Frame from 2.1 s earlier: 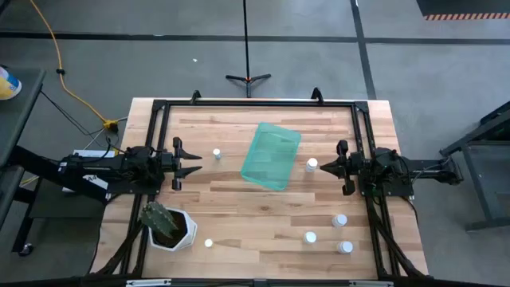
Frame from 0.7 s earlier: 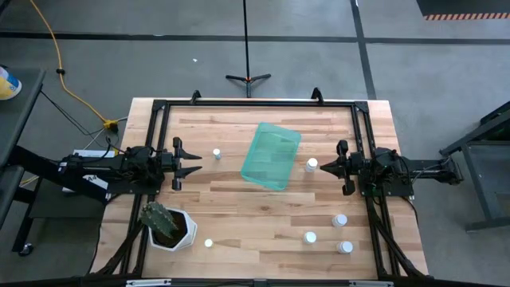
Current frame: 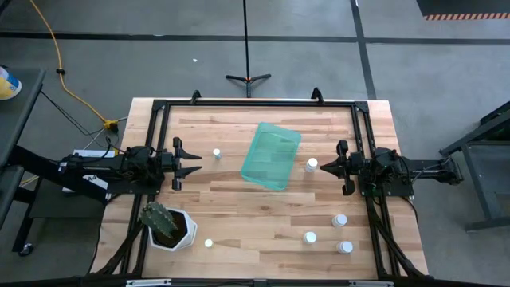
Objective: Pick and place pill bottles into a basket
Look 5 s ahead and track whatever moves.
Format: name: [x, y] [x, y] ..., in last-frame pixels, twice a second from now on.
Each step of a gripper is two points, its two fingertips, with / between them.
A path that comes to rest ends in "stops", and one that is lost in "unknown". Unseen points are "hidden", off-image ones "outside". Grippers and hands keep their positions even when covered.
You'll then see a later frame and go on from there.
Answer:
robot's left gripper: [202, 157]/[202, 168] [202, 157]/[202, 168] [202, 157]/[202, 168] [202, 157]/[202, 168] [202, 157]/[202, 168] [202, 157]/[202, 168] [201, 155]/[201, 165] [201, 154]/[201, 164] [200, 151]/[200, 160] [199, 148]/[200, 158] [199, 146]/[200, 156]
robot's right gripper: [320, 168]/[320, 168] [320, 168]/[320, 168] [320, 168]/[320, 168] [320, 168]/[320, 168] [320, 168]/[320, 168] [320, 166]/[320, 166] [321, 159]/[321, 159] [324, 155]/[325, 148] [338, 146]/[339, 133] [321, 141]/[326, 128] [310, 153]/[314, 141]

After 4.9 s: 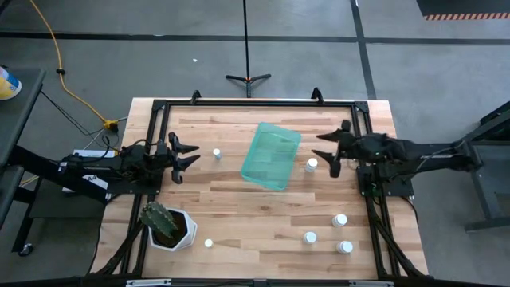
white pill bottle: [312, 165] [312, 165] [312, 165] [312, 165] [312, 165] [312, 165] [312, 165] [311, 165] [311, 164] [308, 160] [302, 151]
robot's right gripper: [311, 150]/[315, 138] [307, 166]/[310, 154] [304, 167]/[307, 155] [307, 165]/[312, 152] [307, 168]/[312, 154] [308, 171]/[312, 157] [308, 171]/[313, 158] [308, 169]/[313, 157] [309, 168]/[312, 158] [307, 167]/[309, 159] [298, 159]/[300, 150]

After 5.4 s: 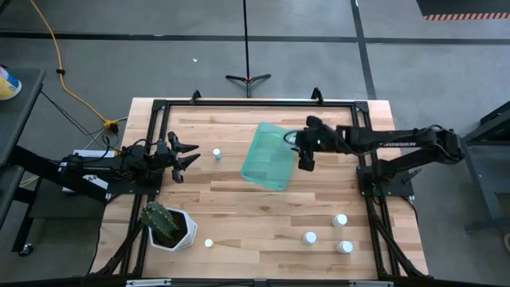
robot's right gripper: [291, 147]/[293, 138] [286, 135]/[288, 127] [287, 141]/[289, 133] [289, 143]/[291, 135] [289, 143]/[291, 135] [286, 142]/[290, 130] [269, 143]/[270, 129] [279, 179]/[278, 165] [292, 209]/[291, 193] [300, 232]/[295, 215] [303, 240]/[299, 224]

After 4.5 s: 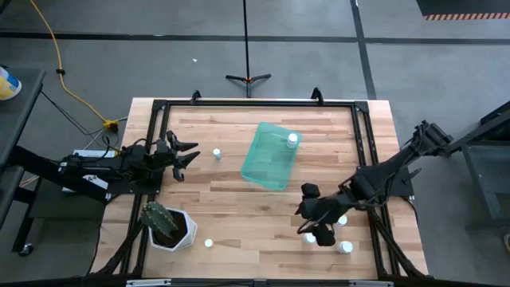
robot's right gripper: [300, 232]/[295, 215] [303, 240]/[299, 224] [309, 245]/[307, 229] [310, 247]/[308, 231] [310, 246]/[308, 230] [310, 244]/[309, 231] [310, 243]/[309, 233] [307, 240]/[306, 229] [305, 238]/[304, 226] [297, 224]/[297, 216] [292, 199]/[291, 191]

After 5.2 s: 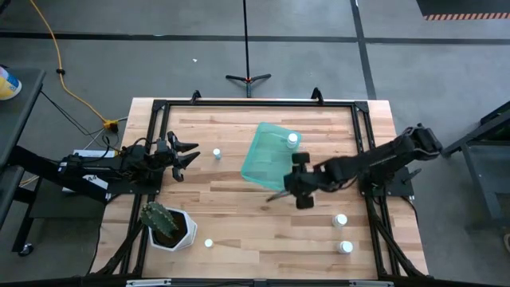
robot's right gripper: [289, 184]/[289, 176] [281, 157]/[281, 148] [281, 153]/[281, 145] [282, 154]/[282, 147] [275, 150]/[275, 143] [269, 148]/[270, 141] [268, 140]/[270, 133] [268, 140]/[271, 131] [268, 132]/[271, 122] [293, 164]/[294, 154] [305, 203]/[307, 194]

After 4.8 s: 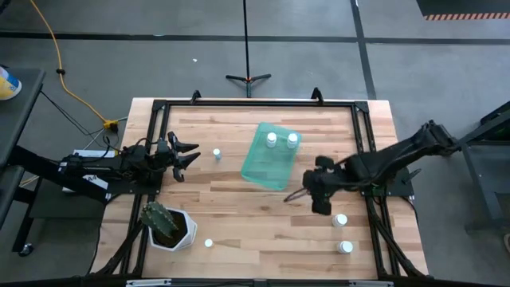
robot's right gripper: [308, 194]/[309, 184] [321, 211]/[327, 200] [334, 222]/[344, 212] [335, 222]/[345, 211] [335, 222]/[345, 211] [333, 222]/[343, 211] [335, 224]/[345, 213] [334, 224]/[343, 213] [335, 225]/[344, 213] [338, 225]/[345, 213] [338, 223]/[343, 216]

